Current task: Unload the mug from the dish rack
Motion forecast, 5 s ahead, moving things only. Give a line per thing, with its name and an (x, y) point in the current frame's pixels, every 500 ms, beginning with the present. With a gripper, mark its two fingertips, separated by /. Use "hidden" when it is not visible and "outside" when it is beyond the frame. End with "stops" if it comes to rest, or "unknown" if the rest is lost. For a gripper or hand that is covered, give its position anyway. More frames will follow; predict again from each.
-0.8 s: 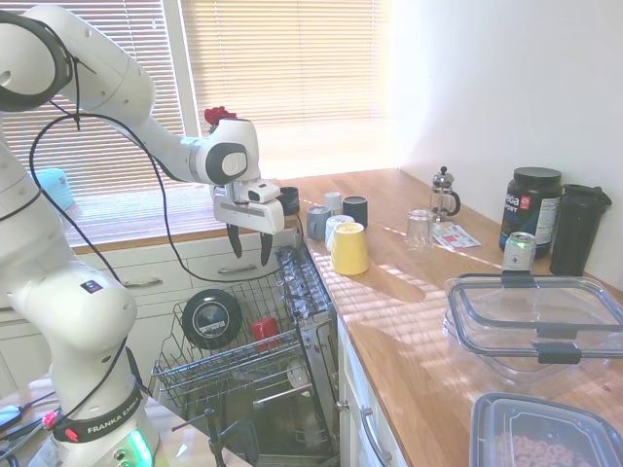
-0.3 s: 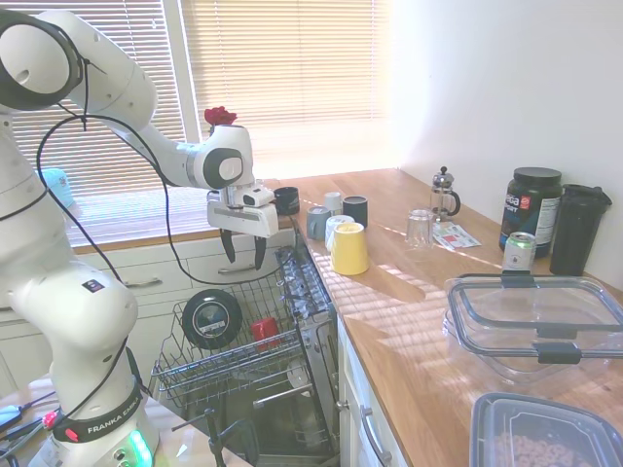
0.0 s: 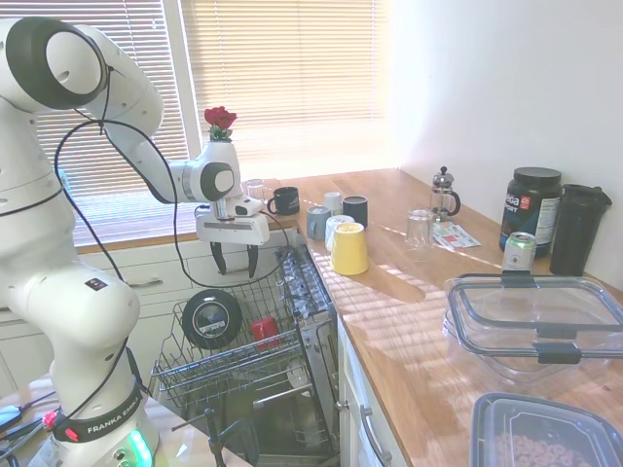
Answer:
red mug: (264, 333) (264, 333) (264, 333) (264, 333) (264, 333) (264, 333) (264, 333) (264, 333) (264, 333) (265, 332) (256, 312)
gripper: (254, 275)/(228, 273) (260, 295)/(233, 298) (274, 310)/(248, 318) (280, 314)/(254, 322) (276, 324)/(251, 333) (273, 329)/(248, 339) (278, 330)/(253, 340) (272, 332)/(254, 339) (268, 337)/(258, 341) (262, 338)/(261, 338) (251, 316)/(251, 316)

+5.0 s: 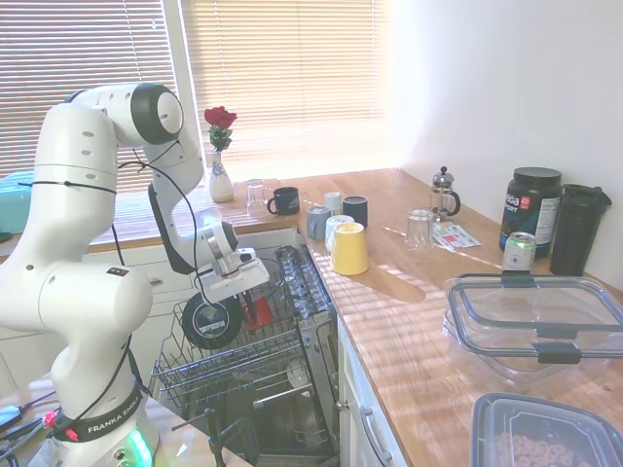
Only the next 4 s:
red mug: (256, 312) (245, 285) (265, 245) (289, 221) (300, 226) (311, 231) (319, 233) (324, 233) (326, 233)
white mug: (340, 233) (340, 233) (340, 233) (340, 233) (342, 233) (344, 233) (351, 231) (357, 230) (358, 230)
gripper: (251, 316)/(251, 316) (239, 289)/(239, 289) (257, 250)/(256, 250) (280, 224)/(280, 224) (294, 226)/(294, 226) (302, 237)/(302, 237) (312, 241)/(312, 241) (318, 242)/(318, 242) (320, 241)/(319, 241)

